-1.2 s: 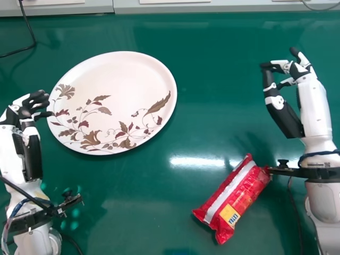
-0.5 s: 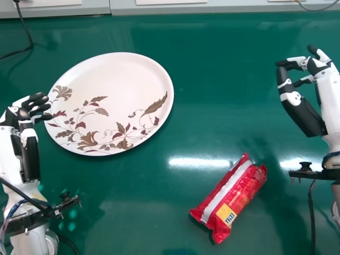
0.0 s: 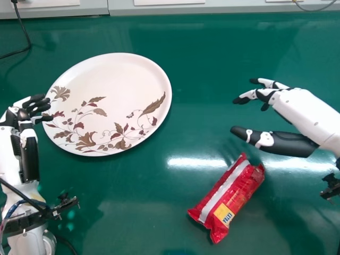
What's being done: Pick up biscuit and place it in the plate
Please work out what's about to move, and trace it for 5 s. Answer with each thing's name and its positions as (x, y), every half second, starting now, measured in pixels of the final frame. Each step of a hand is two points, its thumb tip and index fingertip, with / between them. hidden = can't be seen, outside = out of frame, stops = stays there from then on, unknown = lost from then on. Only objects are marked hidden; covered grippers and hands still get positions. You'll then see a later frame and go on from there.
red biscuit packet: (227, 197) (227, 197) (227, 197) (227, 196) (226, 195) (216, 179) (207, 167) (205, 139) (185, 97) (148, 62) (98, 50)
left robot hand: (22, 112)/(43, 96) (19, 114)/(39, 97) (15, 116)/(35, 99) (12, 118)/(31, 100) (8, 120)/(27, 101) (6, 121)/(24, 101) (5, 120)/(24, 100) (5, 120)/(24, 100) (6, 120)/(24, 100) (8, 119)/(25, 99) (10, 116)/(28, 98)
right robot hand: (231, 129)/(233, 101) (235, 157)/(222, 122) (239, 186)/(210, 142) (242, 209)/(201, 158) (240, 212)/(204, 161) (222, 195)/(203, 157) (208, 181)/(203, 150) (206, 155)/(205, 122) (187, 115)/(186, 76) (152, 80)/(151, 39) (101, 65)/(104, 33)

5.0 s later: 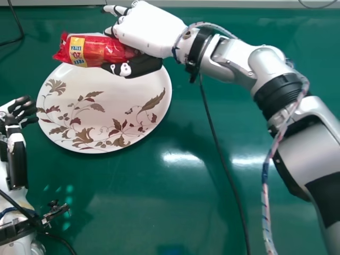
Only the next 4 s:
red biscuit packet: (98, 50) (101, 66) (104, 84) (108, 83) (113, 82) (115, 82) stops
left robot hand: (10, 116)/(28, 98) (8, 115)/(27, 96) (6, 116)/(25, 96) (7, 115)/(26, 96) (8, 115)/(27, 96) (10, 113)/(28, 95) (11, 111)/(29, 93) (5, 103)/(20, 83) (0, 97)/(13, 76)
right robot hand: (101, 65)/(104, 33) (102, 78)/(106, 52) (105, 95)/(106, 69) (108, 97)/(105, 63) (113, 99)/(105, 55) (134, 71)/(137, 31) (167, 47)/(178, 13) (207, 52)/(217, 33) (224, 56)/(227, 44)

